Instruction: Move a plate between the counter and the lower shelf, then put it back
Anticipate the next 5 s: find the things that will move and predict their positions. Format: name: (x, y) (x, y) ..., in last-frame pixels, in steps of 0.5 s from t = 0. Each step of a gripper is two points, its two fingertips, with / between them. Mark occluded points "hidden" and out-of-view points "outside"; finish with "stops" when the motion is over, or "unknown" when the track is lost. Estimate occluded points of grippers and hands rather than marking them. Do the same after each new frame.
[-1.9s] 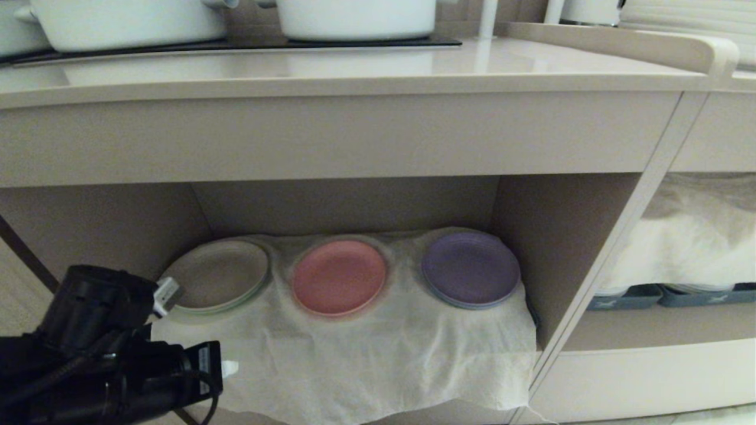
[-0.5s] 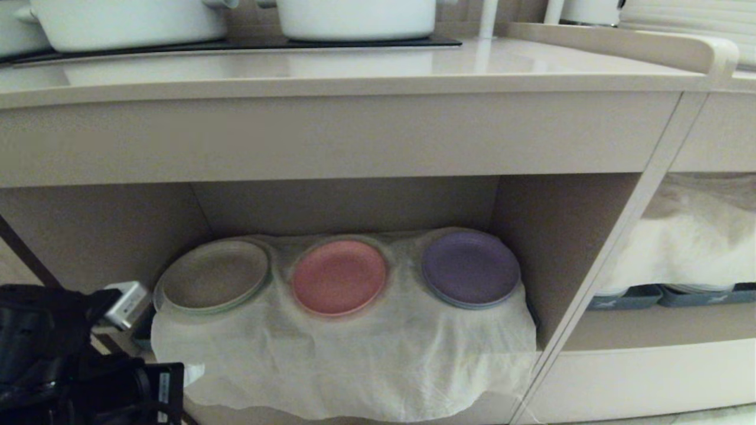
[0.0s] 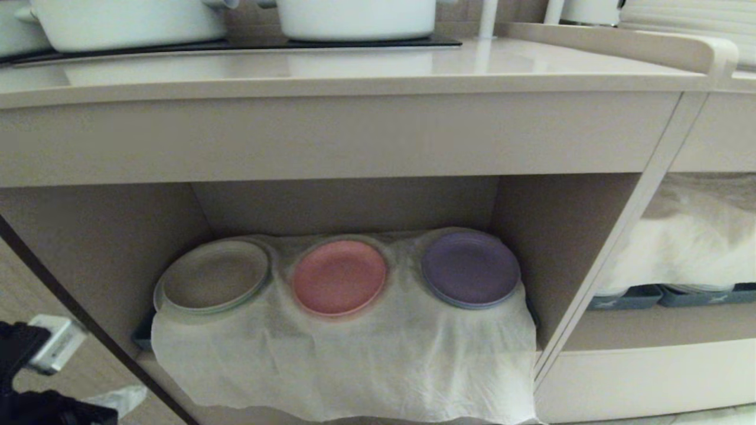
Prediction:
robot's left gripper: (141, 393)/(143, 394) (116, 412)/(119, 413) outside outside outside outside outside stops

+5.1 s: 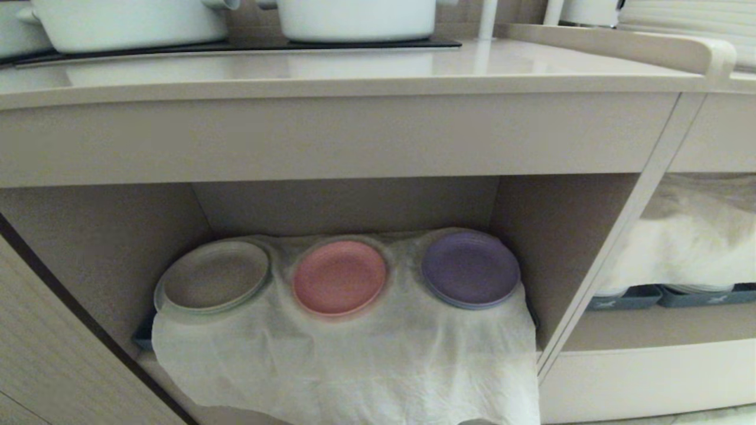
robot's left gripper: outside outside outside outside outside outside outside (143, 379)/(145, 379) (218, 341)/(220, 341) (259, 329)/(260, 329) (279, 322)/(281, 321)

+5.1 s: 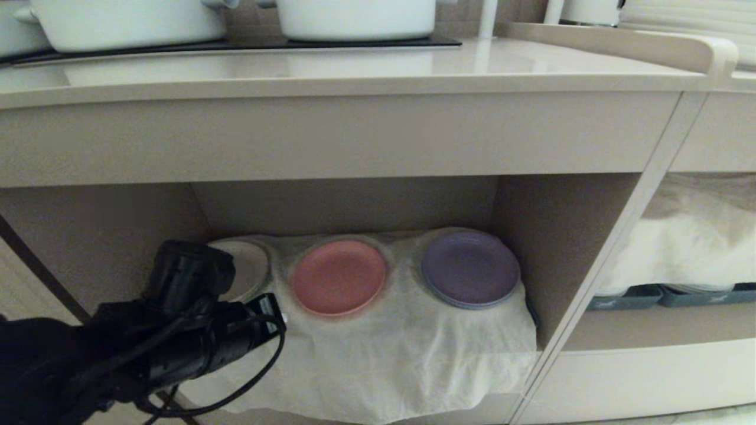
robot's left gripper: (283, 322)/(284, 321) (288, 327)/(293, 324) (285, 326)/(317, 305) (285, 323)/(327, 298) (288, 320)/(332, 294) (285, 319)/(332, 294) (281, 321)/(328, 297) (281, 319)/(329, 295) (280, 318)/(327, 294) (283, 313)/(329, 290) (288, 313)/(333, 290)

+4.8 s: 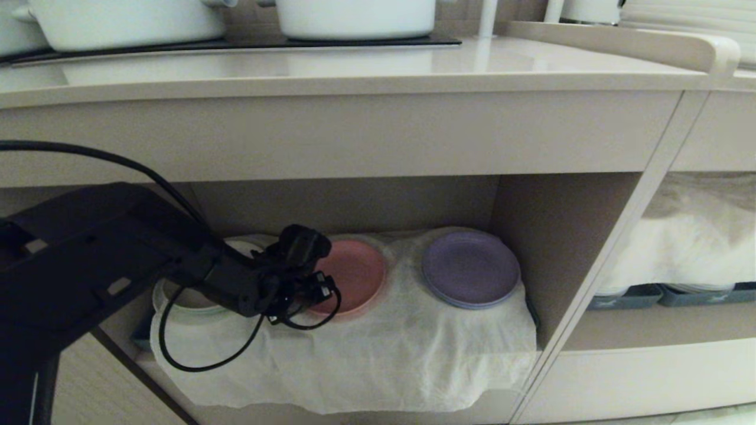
pink plate: (339, 277) (339, 277) (339, 277) (345, 273) (347, 276) (350, 279) (351, 283) (346, 296) (340, 310) (334, 326) (328, 352)
robot's left gripper: (286, 311)/(332, 288) (290, 314)/(336, 291) (294, 315)/(339, 291) (304, 308)/(332, 293) (316, 301)/(318, 300) (315, 302)/(317, 301) (311, 301)/(313, 299) (303, 306)/(305, 304) (292, 324)/(294, 322) (282, 344)/(285, 343) (271, 367)/(274, 365)

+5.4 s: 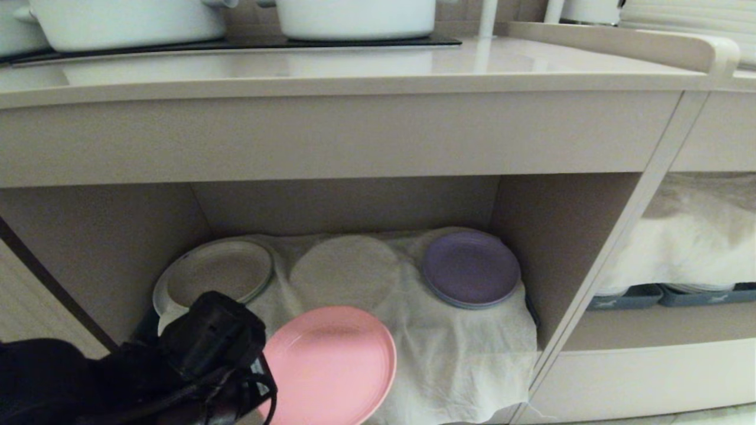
pink plate: (324, 372) (290, 389) (256, 406) (231, 419) (221, 421) (216, 422) (221, 422) (226, 418) (233, 421) stops
robot's left gripper: (258, 392)/(261, 390) (217, 419)/(221, 417) outside outside outside outside outside outside outside stops

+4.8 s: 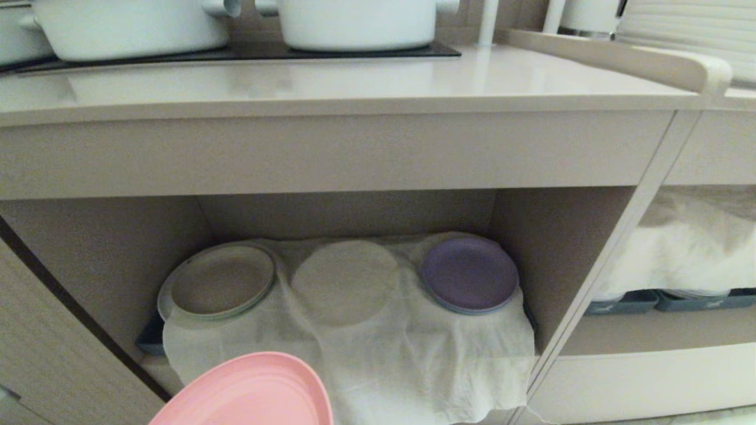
pink plate: (235, 421) (236, 423) (236, 422) (236, 420) (237, 420) (237, 420) (237, 420) (242, 416) (249, 412) (269, 397) (315, 351)
robot's left gripper: outside outside outside outside outside outside outside outside outside (172, 417)/(176, 416) (233, 355)/(236, 353)

